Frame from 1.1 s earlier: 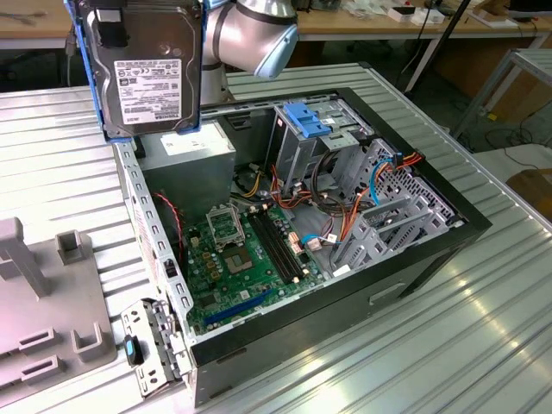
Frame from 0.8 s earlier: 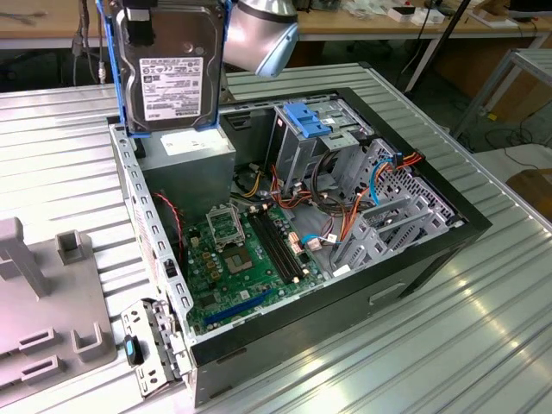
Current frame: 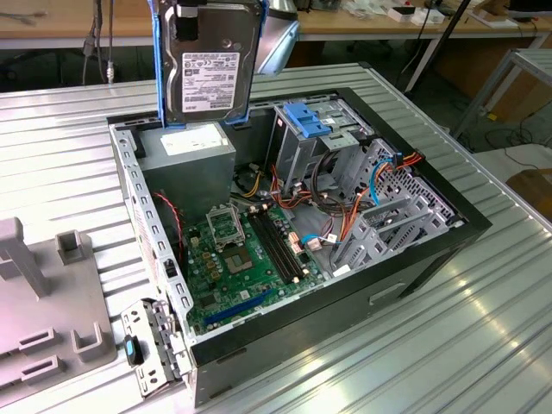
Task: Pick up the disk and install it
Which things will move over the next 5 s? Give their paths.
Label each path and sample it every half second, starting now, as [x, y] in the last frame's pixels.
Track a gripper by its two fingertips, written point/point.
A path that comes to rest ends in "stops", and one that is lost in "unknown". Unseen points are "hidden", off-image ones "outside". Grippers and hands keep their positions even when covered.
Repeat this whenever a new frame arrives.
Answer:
hard disk in blue caddy: [210, 60] [221, 62] [233, 64] [245, 66] [257, 68] [261, 69] [261, 69] [265, 74] [272, 83] [273, 86] [278, 91]
gripper: [183, 26]/[189, 40] [198, 25]/[204, 38] [215, 24]/[222, 37] [225, 28]/[232, 41] [240, 37]/[248, 50] [242, 37]/[250, 51] [242, 37]/[250, 51] [242, 37]/[250, 51] [250, 49]/[258, 63] [254, 54]/[263, 69] [256, 57]/[266, 71]

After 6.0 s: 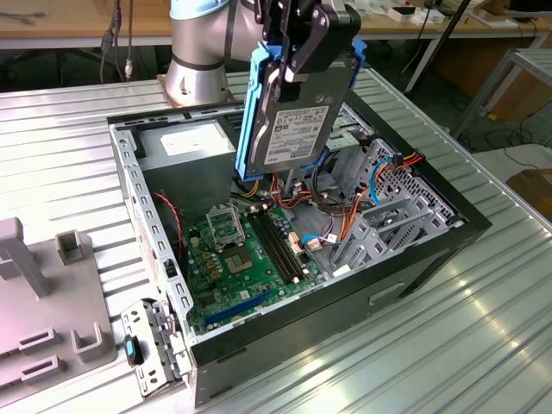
hard disk in blue caddy: [297, 114] [303, 122] [312, 129] [329, 132] [345, 139] [358, 146] [369, 147] [379, 150] [389, 152] [399, 149] [409, 149]
gripper: [276, 80]/[288, 96] [283, 88]/[295, 105] [292, 97]/[305, 115] [306, 100]/[320, 118] [333, 102]/[347, 119] [346, 114]/[361, 133] [359, 114]/[374, 132] [367, 114]/[383, 131] [380, 120]/[395, 138] [392, 118]/[408, 135] [402, 117]/[418, 133]

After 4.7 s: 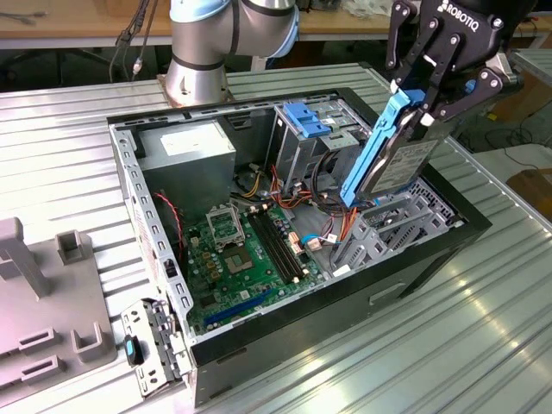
hard disk in blue caddy: [404, 148] [412, 149] [419, 151] [424, 154] [428, 158] [427, 161] [426, 163] [426, 166] [425, 169] [424, 172] [423, 174]
gripper: [397, 117]/[413, 134] [405, 116]/[421, 133] [414, 120]/[430, 137] [420, 124]/[437, 140] [422, 126]/[438, 143] [423, 131]/[439, 147] [424, 134]/[440, 150] [424, 138]/[440, 154] [423, 141]/[439, 158] [423, 145]/[438, 162] [422, 148]/[438, 165]

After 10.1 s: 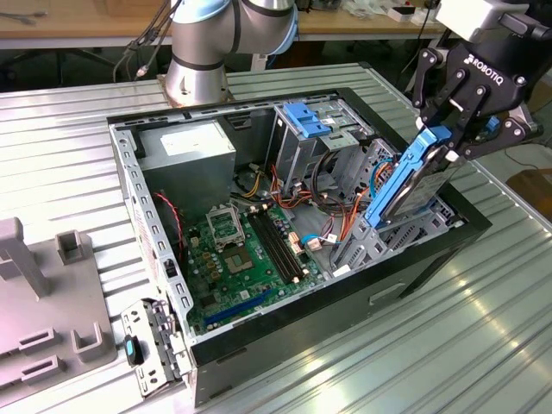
hard disk in blue caddy: [423, 175] [422, 176] [420, 178] [420, 179] [419, 180] [418, 181] [417, 182] [416, 183] [416, 183] stops
gripper: [421, 148]/[437, 165] [420, 149]/[436, 166] [419, 151]/[435, 168] [418, 153]/[433, 169] [417, 154]/[432, 171] [416, 156]/[431, 172] [416, 156]/[431, 173] [415, 156]/[431, 173] [415, 158]/[430, 174] stops

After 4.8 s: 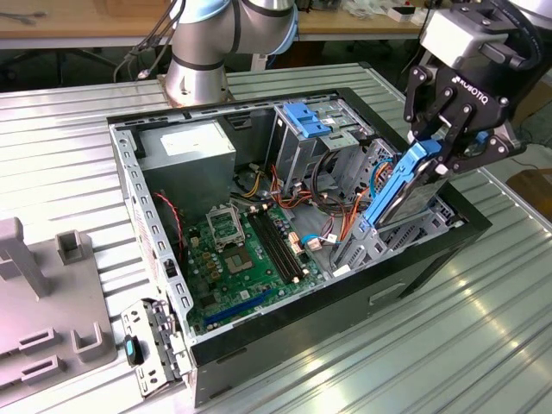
hard disk in blue caddy: [414, 185] [413, 187] [411, 189] [410, 191] [409, 192] [409, 192] [408, 193] [408, 194] [406, 196] [404, 198] [401, 202]
gripper: [413, 160]/[428, 177] [412, 162]/[427, 178] [411, 164]/[426, 180] [409, 167]/[423, 183] [408, 167]/[423, 184] [408, 168]/[423, 184] [407, 169]/[422, 185] [407, 170]/[421, 186] [406, 171]/[420, 187] [404, 174]/[418, 190] [400, 180]/[414, 196]

